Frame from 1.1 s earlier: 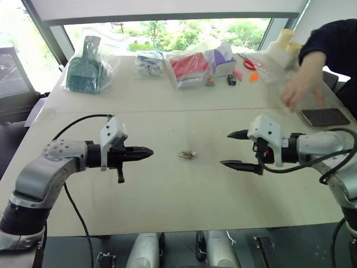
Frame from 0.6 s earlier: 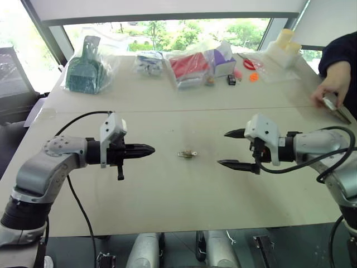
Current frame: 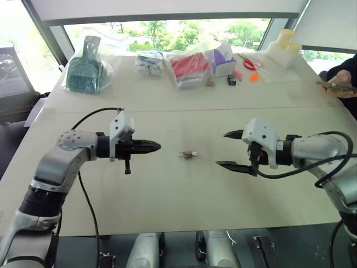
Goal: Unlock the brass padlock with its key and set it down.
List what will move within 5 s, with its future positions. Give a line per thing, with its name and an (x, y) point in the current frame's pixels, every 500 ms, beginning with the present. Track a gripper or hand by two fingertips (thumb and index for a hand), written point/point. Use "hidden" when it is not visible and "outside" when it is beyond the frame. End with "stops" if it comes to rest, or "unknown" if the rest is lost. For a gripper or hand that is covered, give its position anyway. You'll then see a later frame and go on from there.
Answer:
brass padlock: (186, 155) (186, 155) (187, 155) (189, 154) (187, 147) (185, 139) (188, 135) stops
small silver key: (194, 154) (195, 154) (196, 154) (198, 154) (196, 146) (194, 139) (196, 135) stops
dark smartphone: (337, 87) (339, 84) (343, 82) (346, 84) (343, 86) (340, 87) (343, 84) (342, 84) stops
left gripper: (161, 146)/(161, 147) (181, 137)/(183, 156) (188, 142)/(189, 163) (192, 147)/(193, 160) (189, 141)/(190, 152) (186, 136)/(187, 143) (190, 132)/(191, 140) (191, 132)/(191, 140) (192, 133)/(192, 141) (193, 133)/(192, 141) (188, 128)/(188, 139)
right gripper: (223, 136)/(215, 162) (225, 138)/(217, 165) (227, 143)/(217, 168) (228, 142)/(217, 167) (215, 131)/(207, 157) (202, 120)/(197, 147) (194, 133)/(195, 136) (193, 129)/(194, 139) (191, 123)/(192, 142) (189, 118)/(191, 143) (188, 123)/(191, 142)
human hand: (329, 83)/(324, 89) (340, 77)/(335, 89) (343, 79)/(335, 84) (346, 82)/(337, 85) (343, 82)/(337, 90) (339, 82)/(338, 95) (342, 80)/(335, 86) (341, 79)/(334, 85) (341, 79)/(333, 85) (340, 79)/(332, 85) (338, 78)/(332, 87)

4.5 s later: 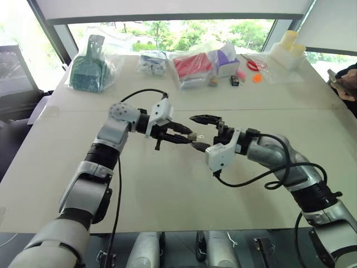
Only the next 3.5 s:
brass padlock: (190, 136) (189, 136) (187, 136) (186, 136) (186, 135) (188, 134) (197, 141) (197, 145)
small silver key: (200, 137) (198, 136) (196, 136) (195, 136) (195, 135) (196, 136) (204, 144) (205, 149)
left gripper: (193, 133)/(192, 141) (188, 128)/(188, 139) (184, 124)/(183, 137) (182, 127)/(182, 134) (183, 136)/(183, 138) (180, 134)/(180, 135) (164, 140)/(164, 141) (160, 143)/(160, 145)
right gripper: (189, 118)/(191, 143) (188, 123)/(191, 142) (188, 128)/(190, 140) (187, 131)/(190, 138) (187, 130)/(190, 138) (189, 131)/(192, 138) (197, 137)/(200, 147) (199, 133)/(202, 154)

